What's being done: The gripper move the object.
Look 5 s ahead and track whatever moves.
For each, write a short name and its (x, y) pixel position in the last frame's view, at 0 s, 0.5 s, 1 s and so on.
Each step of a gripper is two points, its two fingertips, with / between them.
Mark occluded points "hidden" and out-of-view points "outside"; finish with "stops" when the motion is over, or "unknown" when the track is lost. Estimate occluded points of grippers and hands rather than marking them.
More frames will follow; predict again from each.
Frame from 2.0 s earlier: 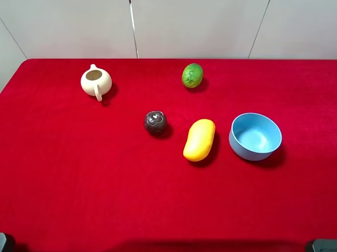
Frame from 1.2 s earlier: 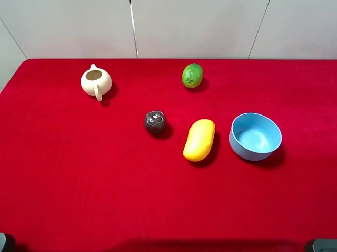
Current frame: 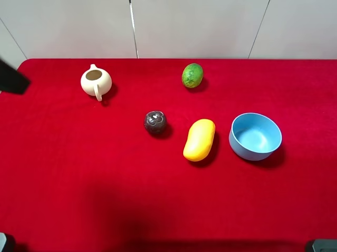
black robot gripper: (26, 89)/(24, 86) (100, 78)/(97, 75) (156, 84)/(153, 81) (204, 98)/(202, 94) (232, 124)/(228, 116) (260, 141)/(252, 123) (266, 152)/(257, 130) (263, 162)/(255, 137) (258, 165)/(253, 142) (257, 159)/(254, 145) (256, 152)/(255, 148)

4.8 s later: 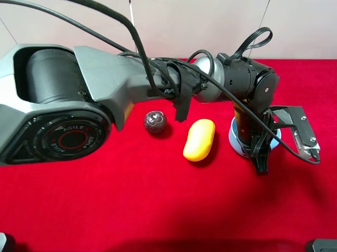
blue bowl: (255, 135) (253, 131) (259, 123) (260, 114) (262, 91) (259, 56) (226, 45) (183, 48) (140, 55) (86, 64) (42, 78)
black robot gripper: (256, 154)/(255, 148) (256, 149)/(256, 147) (262, 141)/(261, 138) (267, 132)/(266, 129) (273, 110)/(271, 107) (274, 76)/(272, 73) (245, 65)/(242, 62) (204, 69)/(202, 65) (163, 74)/(161, 71) (113, 82)/(111, 78) (72, 93)/(70, 91)

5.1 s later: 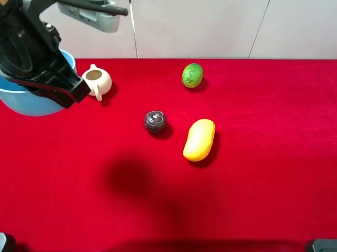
blue bowl: (33, 82) (24, 88) (20, 99) (41, 109) (60, 109) (65, 113) (64, 121) (66, 123) stops
black robot gripper: (64, 97)/(61, 94) (54, 100)/(51, 98) (49, 109)/(46, 106) (66, 115)/(63, 113) (82, 115)/(79, 114) (86, 119)/(84, 118) (88, 126)/(79, 122) (93, 129)/(73, 119) (97, 122)/(74, 111) (94, 104)/(69, 93) (80, 86)/(51, 75)

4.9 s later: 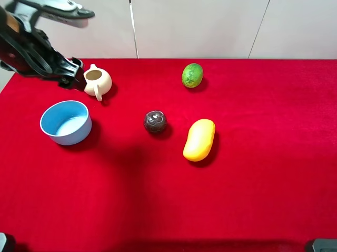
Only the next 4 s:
black robot gripper: (84, 89)/(56, 78) (59, 69)/(26, 59) outside outside outside outside outside outside outside

